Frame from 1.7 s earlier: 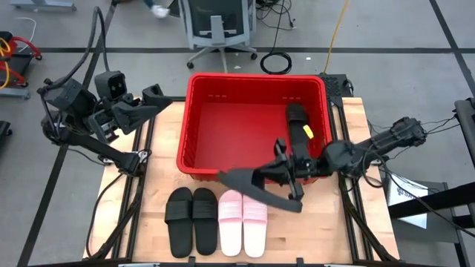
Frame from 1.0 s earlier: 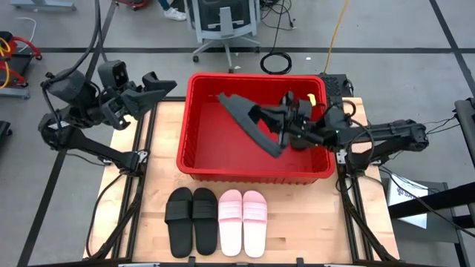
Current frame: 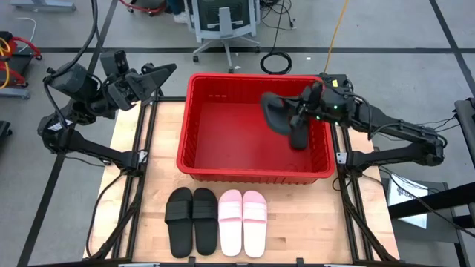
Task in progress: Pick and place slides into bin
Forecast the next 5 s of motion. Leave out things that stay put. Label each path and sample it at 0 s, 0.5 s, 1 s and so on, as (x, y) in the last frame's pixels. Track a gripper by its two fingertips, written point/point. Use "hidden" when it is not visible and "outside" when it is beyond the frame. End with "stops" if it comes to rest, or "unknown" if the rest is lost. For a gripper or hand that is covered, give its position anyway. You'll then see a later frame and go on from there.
black slide sandal: (277, 114) (286, 126) (296, 139) (298, 137) (300, 133) (300, 138) (300, 136) (303, 142) (307, 147) stops
robot's left gripper: (174, 66)/(167, 71) (177, 66)/(171, 71) (178, 67)/(172, 72) (179, 67)/(172, 72) (185, 69)/(180, 74) (184, 69)/(179, 74) (184, 70)/(179, 75) (184, 70)/(178, 75) (185, 72)/(178, 77) (185, 72)/(178, 78) (180, 72)/(173, 78)
robot's right gripper: (283, 99)/(283, 99) (297, 120)/(297, 120) (297, 133)/(297, 132) (298, 133)/(298, 133) (302, 128)/(302, 128) (304, 133)/(304, 133) (305, 133)/(305, 132) (308, 136)/(308, 131) (311, 144)/(312, 136) (307, 149)/(309, 141) (291, 136)/(293, 129)

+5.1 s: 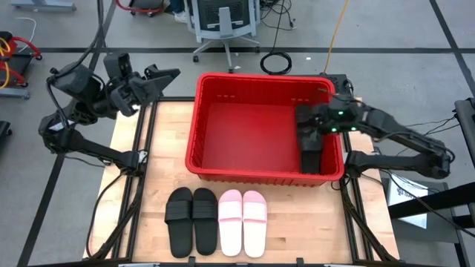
black slide sandal: (310, 148) (310, 148) (304, 148) (299, 147) (295, 147) stops
black slide sandal: (307, 128) (307, 128) (301, 127) (296, 127) (292, 126) stops
red plastic bin: (265, 129) (265, 129) (259, 129) (253, 129) (248, 128) stops
robot's left gripper: (178, 71)/(170, 78) (175, 71)/(167, 78) (176, 72)/(169, 79) (176, 72)/(169, 79) (177, 75)/(170, 82) (178, 75)/(171, 84) (179, 87)/(170, 97) (179, 90)/(170, 100) (180, 89)/(171, 98) (180, 89)/(171, 98) (185, 99)/(178, 107)
robot's right gripper: (295, 132)/(298, 125) (327, 128)/(334, 122) (343, 128)/(350, 124) (330, 132)/(336, 127) (329, 131)/(336, 127) (319, 100)/(325, 100) (307, 112)/(299, 108) (305, 143)/(296, 137) (288, 181)/(280, 172) (275, 207)/(269, 198) (271, 225)/(267, 217)

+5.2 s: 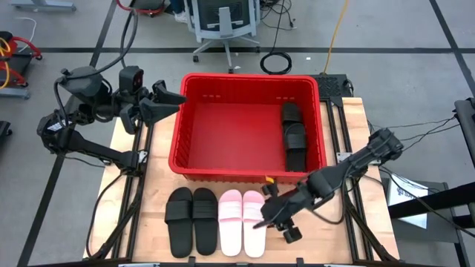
pink slide sandal: (255, 223) (255, 223) (255, 223) (255, 223) (255, 223) (256, 218) (255, 217) (261, 224) (254, 225) (234, 197) (226, 145)
robot's left gripper: (185, 99)/(178, 108) (186, 100)/(179, 109) (188, 104)/(182, 112) (188, 104)/(182, 112) (188, 104)/(182, 112) (188, 104)/(182, 112) (188, 104)/(182, 112) (188, 105)/(183, 113) (188, 105)/(182, 113) (181, 100)/(172, 108) (160, 95)/(146, 103)
robot's right gripper: (267, 228)/(263, 219) (262, 217)/(258, 209) (258, 223)/(255, 216) (256, 225)/(254, 218) (257, 220)/(255, 213) (256, 211)/(254, 204) (255, 212)/(255, 212) (256, 212)/(256, 212) (254, 211)/(254, 211) (229, 183)/(229, 183) (228, 121)/(228, 121)

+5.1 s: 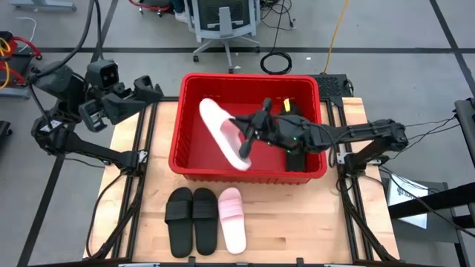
pink slide sandal: (225, 133) (258, 114) (268, 114) (270, 119) (270, 123) (271, 123) (271, 124) (270, 125) stops
robot's left gripper: (160, 96)/(146, 104) (166, 84)/(155, 92) (167, 80)/(157, 88) (167, 79)/(157, 86) (167, 78)/(158, 85) (167, 77)/(158, 84) (167, 74)/(159, 80) (167, 74)/(159, 80) (167, 74)/(159, 80) (167, 76)/(158, 82) (167, 78)/(158, 85)
robot's right gripper: (230, 116)/(230, 116) (263, 98)/(263, 98) (275, 99)/(275, 99) (265, 105)/(265, 105) (268, 113)/(268, 113) (271, 112)/(271, 112) (271, 113)/(271, 113) (269, 115)/(269, 115) (270, 114)/(270, 114) (267, 118)/(268, 112) (271, 122)/(273, 115)

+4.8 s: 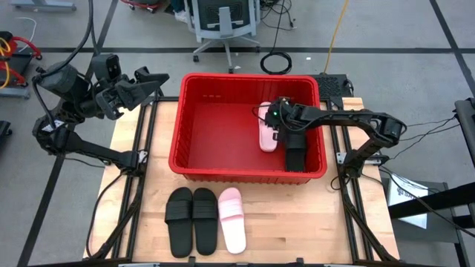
robot's left gripper: (167, 77)/(158, 84) (167, 80)/(157, 87) (167, 84)/(156, 92) (165, 94)/(151, 104) (164, 99)/(149, 108) (163, 100)/(148, 109) (163, 100)/(147, 108) (164, 99)/(149, 106) (164, 99)/(149, 106) (165, 97)/(151, 105) (166, 96)/(152, 103)
robot's right gripper: (271, 121)/(272, 114) (269, 122)/(271, 115) (262, 106)/(267, 101) (281, 86)/(281, 80) (308, 119)/(303, 108) (279, 160)/(274, 146) (254, 198)/(251, 185) (241, 227)/(239, 216) (240, 228)/(239, 219) (238, 221)/(238, 213) (237, 215)/(236, 208)

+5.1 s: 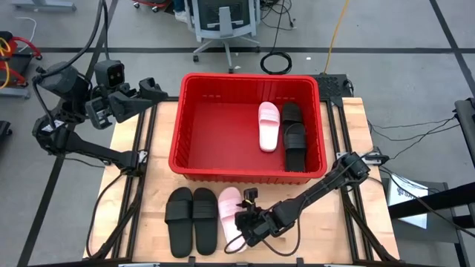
pink slide sandal: (233, 220) (234, 219) (234, 214) (238, 221) (243, 228) (247, 234) (236, 227) (239, 165) (245, 112) (255, 122) (265, 133)
robot's left gripper: (166, 96)/(152, 103) (166, 96)/(152, 102) (166, 96)/(152, 102) (166, 96)/(152, 103) (167, 97)/(154, 104) (169, 98)/(156, 106) (165, 98)/(150, 105) (148, 90)/(129, 98) (150, 96)/(130, 105) (153, 86)/(136, 96) (154, 82)/(138, 91)
robot's right gripper: (236, 213)/(236, 205) (235, 217)/(235, 209) (236, 207)/(236, 200) (236, 198)/(237, 192) (235, 200)/(235, 200) (234, 219)/(234, 219) (215, 218)/(215, 218) (227, 137)/(227, 137) (257, 87)/(257, 87) (267, 97)/(267, 97) (276, 113)/(276, 113)

